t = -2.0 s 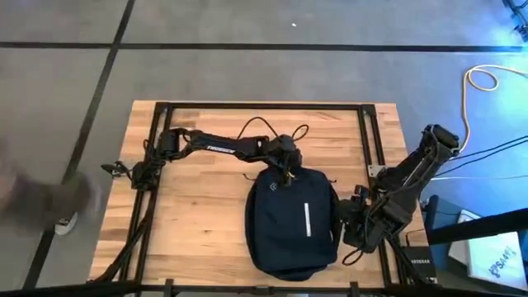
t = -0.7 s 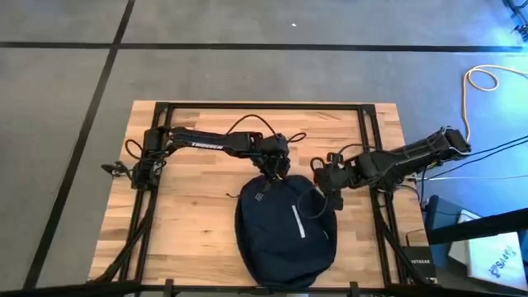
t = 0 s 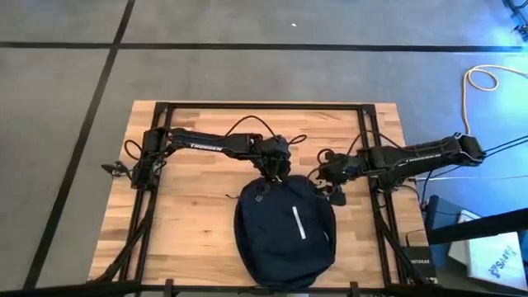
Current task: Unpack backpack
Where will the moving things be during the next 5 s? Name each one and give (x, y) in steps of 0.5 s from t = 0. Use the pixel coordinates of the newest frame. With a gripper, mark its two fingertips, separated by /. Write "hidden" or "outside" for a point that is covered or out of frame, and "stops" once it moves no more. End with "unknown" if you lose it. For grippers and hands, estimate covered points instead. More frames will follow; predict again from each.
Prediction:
left gripper: (273, 187)/(276, 187) (273, 187)/(276, 187) (273, 187)/(277, 187) (274, 187)/(277, 187) (274, 187)/(277, 187) (274, 187)/(278, 187) (275, 185)/(279, 185) (277, 180)/(284, 178) (283, 182)/(297, 176) (290, 182)/(310, 176) (293, 182)/(312, 177)
right gripper: (316, 188)/(315, 179) (319, 190)/(318, 182) (319, 189)/(318, 183) (318, 188)/(318, 184) (318, 187)/(318, 184) (318, 186)/(318, 183) (318, 186)/(318, 183) (320, 190)/(320, 185) (317, 200)/(317, 195) (314, 203)/(314, 198) (314, 203)/(314, 198)

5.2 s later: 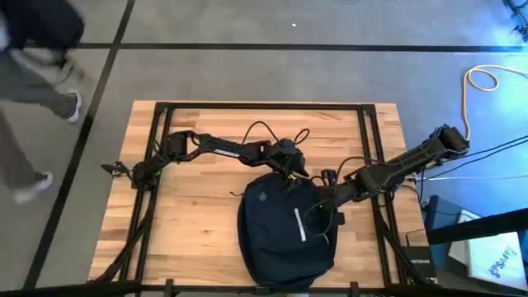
navy blue backpack: (286, 230) (287, 229) (287, 226) (285, 218) (274, 196) (268, 184) (271, 188) stops
left gripper: (293, 183)/(310, 178) (295, 181)/(302, 178) (294, 176)/(299, 175) (290, 168)/(294, 168) (279, 148)/(284, 147) (275, 140)/(282, 139) (280, 148)/(294, 149) (287, 186)/(296, 180) (293, 225)/(298, 212) (297, 234)/(303, 220) (297, 234)/(303, 221)
right gripper: (314, 203)/(314, 198) (314, 203)/(314, 198) (319, 209)/(319, 204) (322, 216)/(322, 210) (321, 222)/(321, 216) (318, 227)/(318, 220) (313, 232)/(313, 221) (310, 232)/(311, 220) stops

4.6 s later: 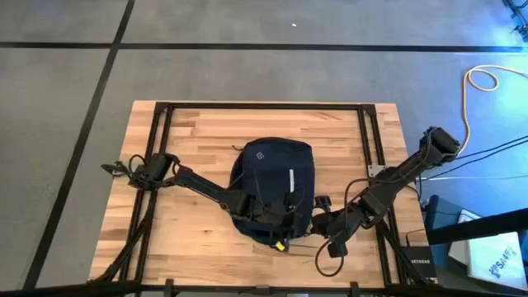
left gripper: (298, 233)/(304, 220) (297, 234)/(303, 221) (297, 235)/(302, 226) (299, 233)/(302, 229) (299, 233)/(302, 229) (299, 233)/(302, 229) (299, 233)/(302, 229) (301, 237)/(304, 232) (302, 241)/(304, 233) (300, 252)/(304, 237) (297, 254)/(301, 238)
right gripper: (308, 231)/(309, 219) (308, 231)/(309, 219) (307, 230)/(309, 219) (307, 230)/(309, 219) (306, 231)/(308, 223) (306, 231)/(307, 226) (305, 232)/(307, 229) (311, 223)/(312, 213) (315, 230)/(314, 214) (309, 243)/(310, 229) (301, 239)/(304, 231)

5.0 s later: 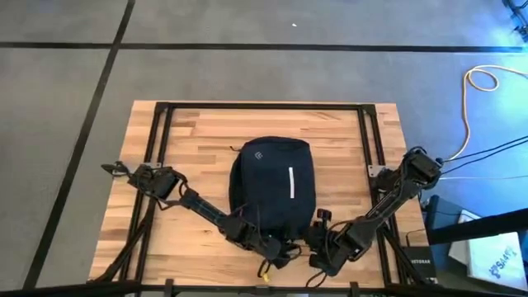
navy blue backpack: (272, 188) (273, 187) (273, 186) (273, 183) (271, 166) (271, 166) (270, 167) (264, 166) stops
left gripper: (297, 254)/(301, 238) (297, 252)/(302, 237) (299, 253)/(303, 240) (309, 251)/(310, 250) (315, 233)/(316, 231) (313, 239)/(314, 238) (305, 215)/(304, 214) (296, 220)/(295, 219) (284, 244)/(283, 230) (284, 232)/(276, 216) (288, 227)/(277, 213)
right gripper: (301, 239)/(304, 231) (295, 242)/(297, 237) (303, 249)/(305, 244) (326, 265)/(326, 255) (328, 256)/(328, 245) (319, 222)/(322, 208) (304, 207)/(308, 197) (295, 208)/(299, 197) (293, 209)/(297, 199) (290, 212)/(295, 202) (289, 214)/(293, 205)

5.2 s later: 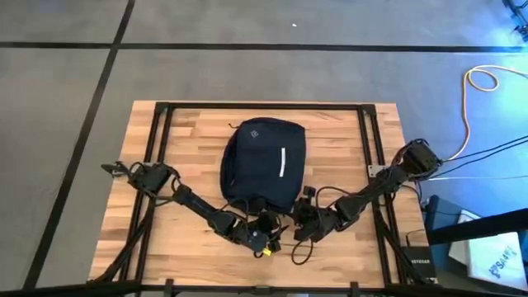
left gripper: (290, 225)/(278, 211) (289, 222)/(277, 210) (285, 216)/(279, 210) (283, 214)/(280, 212) (285, 221)/(283, 219) (277, 218)/(273, 216) (275, 218)/(271, 215) (273, 215)/(269, 213) (269, 213)/(262, 209) (265, 211)/(253, 205) (253, 208)/(240, 202)

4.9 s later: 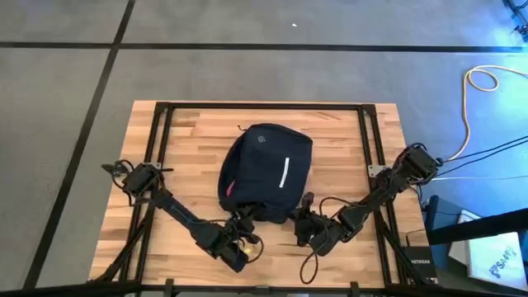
navy blue backpack: (266, 173) (266, 173) (280, 177) (292, 181) (293, 182) (295, 184) (295, 183) (295, 183) (294, 185) stops
left gripper: (257, 209)/(243, 204) (240, 203)/(231, 197) (233, 190)/(231, 187) (243, 196)/(240, 193) (255, 207)/(252, 205) (266, 219)/(265, 216) stops
right gripper: (288, 214)/(290, 211) (292, 214)/(295, 211) (313, 217)/(314, 214) (324, 219)/(326, 215) (307, 222)/(309, 215) (289, 224)/(292, 214) (271, 224)/(273, 214) (269, 221)/(271, 213) (269, 223)/(271, 217) (270, 226)/(271, 220) (270, 227)/(271, 223)

